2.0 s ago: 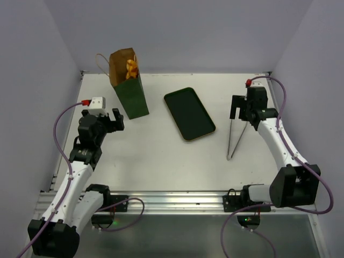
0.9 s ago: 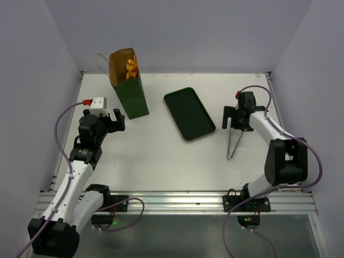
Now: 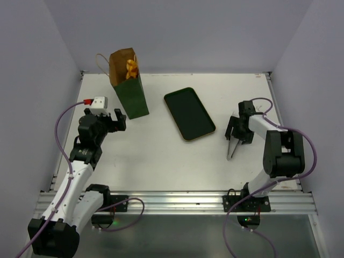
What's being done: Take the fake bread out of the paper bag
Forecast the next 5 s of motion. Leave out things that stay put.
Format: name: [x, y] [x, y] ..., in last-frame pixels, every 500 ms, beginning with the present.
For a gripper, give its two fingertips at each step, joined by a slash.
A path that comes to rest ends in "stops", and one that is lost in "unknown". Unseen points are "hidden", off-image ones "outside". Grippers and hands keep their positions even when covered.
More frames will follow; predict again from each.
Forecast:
green paper bag: [128, 84] [128, 84] [128, 84] [128, 84] [128, 84] [128, 84] [128, 84] [128, 84] [128, 84] [123, 79] [133, 77]
metal tongs: [236, 133] [236, 130] [236, 120] [235, 109] [234, 114] [234, 113] [238, 104] [230, 104] [228, 104] [219, 101] [200, 90]
brown croissant: hidden hidden hidden hidden hidden hidden hidden hidden hidden [124, 80] [131, 75]
long braided orange bread: [132, 73] [132, 73] [132, 73] [132, 73] [132, 73] [132, 73] [132, 73] [132, 73] [132, 73] [130, 71] [139, 70]
robot's left gripper: [106, 115]/[125, 115] [105, 114]/[124, 115] [103, 108]/[123, 110] [97, 100]/[118, 101] [99, 108]/[119, 108] [101, 111]/[121, 111] [96, 96]/[117, 94] [91, 73]/[107, 67] [108, 78]/[114, 76] [109, 64]/[109, 64] [131, 70]/[131, 70]
robot's right gripper: [227, 138]/[241, 143] [231, 137]/[235, 138] [232, 118]/[235, 117] [234, 114]/[237, 113] [233, 117]/[237, 115] [232, 119]/[238, 116] [234, 108]/[241, 105] [228, 109]/[233, 106] [226, 109]/[231, 106] [216, 106]/[221, 103] [199, 97]/[203, 92]

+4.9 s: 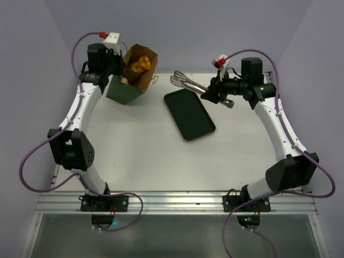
green paper bag: [132, 75] [141, 95] [139, 103] [139, 104] [139, 103] [139, 103] [139, 103] [139, 103] [139, 103] [138, 102] [136, 104]
metal tongs: [201, 89] [189, 99] [179, 114] [173, 116] [169, 116] [165, 117] [163, 117] [162, 118] [162, 119] [170, 117] [179, 113]
round orange bun: [124, 82] [136, 103] [139, 115] [140, 116] [140, 115] [140, 115] [139, 114] [139, 113] [139, 114] [143, 112] [150, 108]
brown croissant: [131, 75] hidden hidden hidden hidden hidden hidden hidden hidden hidden [137, 112]
long braided orange bread: [138, 67] [147, 91] [144, 99] [144, 100] [144, 100] [144, 99] stops
robot's left gripper: [126, 65]/[126, 65] [141, 88]/[141, 88] [141, 96]/[141, 96] [140, 97]/[140, 97] [140, 97]/[140, 97] [140, 96]/[140, 96] [140, 96]/[140, 96] [140, 95]/[140, 95] [140, 97]/[140, 97] [139, 99]/[139, 99] [137, 98]/[137, 98]
robot's right gripper: [201, 96]/[204, 91] [189, 105]/[192, 100] [180, 119]/[182, 114] [173, 122]/[177, 119] [167, 120]/[172, 120] [163, 121]/[168, 123] [161, 120]/[165, 124] [159, 120]/[163, 124] [160, 122]/[161, 123] [167, 119]/[168, 121] [179, 113]/[180, 114]

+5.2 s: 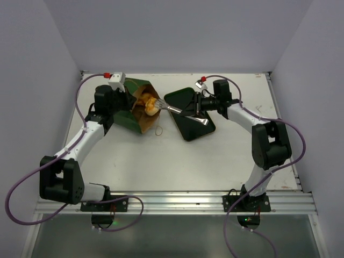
green paper bag: [135, 105] [133, 104] [131, 105] [131, 107] [131, 107] [131, 107] [131, 107] [132, 109] [133, 109] [133, 111] [132, 113]
metal tongs: [181, 112] [197, 110] [204, 106] [199, 105] [197, 104] [201, 104] [204, 104] [202, 108] [186, 119] [170, 123] [161, 124]
round orange bun: [152, 106] [164, 102] [177, 97] [176, 98] [174, 98] [177, 99] [180, 100] stops
brown croissant: [137, 112] [134, 112] [132, 113] [132, 114] [132, 115] [132, 115] [132, 115] [132, 116] [134, 118] [134, 120] [135, 123]
long braided orange bread: [140, 99] [138, 99] [135, 99] [135, 100] [135, 101] [135, 101] [135, 101] [137, 102] [138, 104] [139, 106] [140, 108]
robot's left gripper: [136, 98]/[136, 98] [133, 97]/[133, 97] [128, 98]/[128, 98] [128, 100]/[128, 100] [128, 99]/[128, 99] [128, 100]/[128, 100] [128, 100]/[128, 100] [130, 101]/[130, 101] [132, 103]/[132, 103] [133, 104]/[133, 104] [135, 108]/[135, 108]
robot's right gripper: [180, 115]/[181, 116] [197, 113]/[197, 113] [204, 109]/[205, 109] [196, 107]/[197, 107] [194, 106]/[196, 107] [197, 108]/[201, 110] [201, 107]/[206, 109] [206, 107]/[210, 107] [186, 129]/[188, 124] [171, 127]/[174, 119] [166, 128]/[166, 117]

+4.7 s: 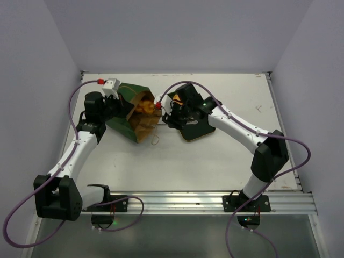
green paper bag: [133, 111] [132, 114] [132, 115] [133, 114] [130, 113] [128, 112] [128, 114] [128, 116] stops
metal tongs: [167, 121] [158, 126] [153, 127] [154, 128] [166, 126] [179, 118] [204, 106] [210, 107] [209, 108] [210, 106] [213, 102]
brown croissant: [134, 120] [135, 124] [135, 126] [135, 126] [140, 123] [150, 112] [181, 93] [193, 97] [194, 99] stops
long braided orange bread: [140, 106] [140, 109] [140, 110] [140, 109] [136, 107] [133, 106] [132, 108] stops
robot's left gripper: [134, 105]/[134, 105] [136, 109]/[136, 109] [136, 110]/[136, 110] [134, 109]/[134, 109] [129, 105]/[129, 105] [127, 104]/[127, 104] [127, 105]/[127, 105] [126, 108]/[126, 108] stops
robot's right gripper: [170, 126]/[172, 117] [163, 130]/[162, 119] [157, 129]/[155, 119] [160, 127]/[159, 125] [170, 124]/[170, 121] [179, 120]/[180, 116] [207, 104]/[210, 101] [210, 112]/[213, 111] [208, 111]/[214, 108] [208, 110]/[216, 106] [210, 106]/[218, 101]

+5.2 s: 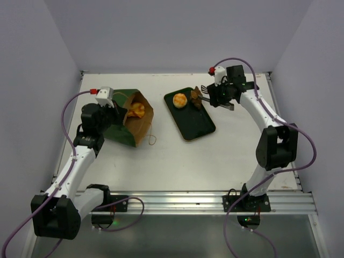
metal tongs: [214, 100] [210, 97] [177, 117] [167, 116] [160, 113] [156, 114] [156, 115] [162, 119] [166, 121] [159, 126] [158, 128]
long braided orange bread: [132, 110] [133, 111] [136, 112] [137, 113] [138, 112] [138, 112] [138, 113] [137, 113] [137, 113] [138, 109] [138, 110]
robot's left gripper: [126, 109]/[126, 109] [128, 109]/[128, 109] [131, 111]/[131, 111] [132, 111]/[132, 111] [133, 111]/[133, 111] [133, 111]/[133, 111] [133, 111]/[133, 111] [133, 110]/[133, 110] [132, 110]/[132, 110] [132, 106]/[132, 106] [132, 106]/[132, 106]
robot's right gripper: [211, 104]/[219, 99] [210, 100]/[216, 96] [178, 125]/[179, 117] [169, 120]/[171, 111] [165, 115]/[167, 106] [162, 115]/[165, 105] [164, 116]/[165, 113] [166, 121]/[167, 118] [169, 123]/[170, 120] [164, 124]/[165, 117] [165, 124]/[166, 117]

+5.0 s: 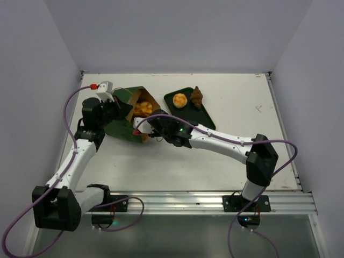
metal tongs: [158, 128] [158, 128] [158, 128] [161, 125] [171, 124] [192, 120] [208, 121] [217, 125] [222, 127] stops
long braided orange bread: [138, 110] [138, 110] [138, 109] [137, 111] [143, 110] [158, 109] [170, 109] [184, 113] [191, 116] [192, 118] [193, 119]
robot's left gripper: [132, 106]/[132, 106] [132, 106]/[132, 106] [131, 105]/[131, 105] [131, 105]/[131, 105] [129, 106]/[129, 106] [127, 103]/[127, 103] [125, 103]/[125, 103] [125, 103]/[125, 103] [125, 101]/[125, 101] [128, 101]/[128, 101] [132, 106]/[132, 106]
robot's right gripper: [165, 125]/[166, 117] [167, 124]/[168, 116] [168, 122]/[168, 118] [167, 124]/[168, 119] [175, 123]/[176, 118] [194, 121]/[195, 116] [209, 123]/[211, 119] [222, 129]/[224, 126] [226, 134]/[229, 131] [222, 139]/[226, 134] [220, 131]/[225, 126]

